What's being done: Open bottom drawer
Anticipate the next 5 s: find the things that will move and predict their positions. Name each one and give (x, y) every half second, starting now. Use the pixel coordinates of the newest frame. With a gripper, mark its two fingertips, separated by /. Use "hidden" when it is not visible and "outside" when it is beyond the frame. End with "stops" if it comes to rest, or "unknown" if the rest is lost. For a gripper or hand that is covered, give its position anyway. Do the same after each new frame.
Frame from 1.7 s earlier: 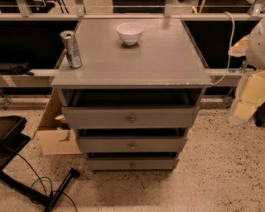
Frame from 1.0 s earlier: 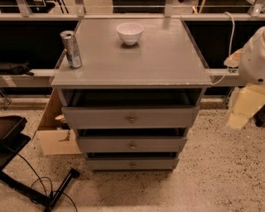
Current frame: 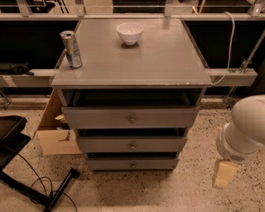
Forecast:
robot gripper with yellow fingers: (218, 187)/(219, 131) (217, 192)/(218, 139) (207, 195)/(208, 146) (191, 198)/(192, 153) (184, 196)/(184, 155) (180, 194)/(179, 155) (175, 195)/(174, 157) (169, 194)/(166, 158) (165, 191)/(161, 157) (160, 188)/(157, 156) (157, 186)/(155, 155)

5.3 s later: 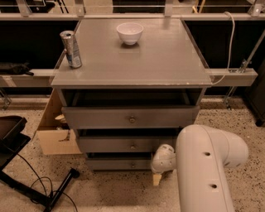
robot gripper with yellow fingers: (156, 185)/(154, 155) (154, 184)/(153, 155) (153, 181)/(153, 159) (153, 177)/(153, 163) (153, 174)/(153, 165) (154, 172)/(154, 167) (154, 171)/(154, 168) (154, 171)/(154, 168) (154, 171)/(154, 168) (154, 181)/(154, 159) (154, 185)/(153, 157)

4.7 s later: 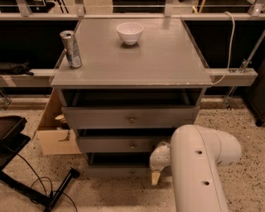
grey drawer with round knob: (132, 166) (132, 166) (132, 166) (132, 167) (132, 172) (132, 175) stops
robot gripper with yellow fingers: (154, 185)/(154, 157) (154, 185)/(153, 157) (154, 185)/(153, 158) (153, 187)/(153, 167) (154, 188)/(154, 180) (154, 189)/(154, 184) stops

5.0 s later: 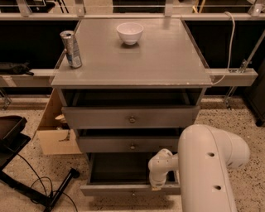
robot gripper with yellow fingers: (155, 190)/(155, 185) (156, 196)/(155, 180) (157, 203)/(155, 175) (157, 208)/(155, 174) (154, 207)/(155, 182) (153, 202)/(154, 191) (153, 199)/(154, 193) (153, 197)/(154, 193) (154, 196)/(154, 191) (154, 194)/(154, 190) (154, 192)/(154, 188)

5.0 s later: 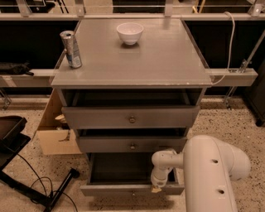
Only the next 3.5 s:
robot gripper with yellow fingers: (154, 192)/(154, 188) (154, 192)/(155, 188) (154, 191)/(155, 187) (154, 191)/(155, 187) (154, 191)/(155, 187) (155, 198)/(155, 178) (155, 202)/(152, 167) (155, 202)/(148, 163)

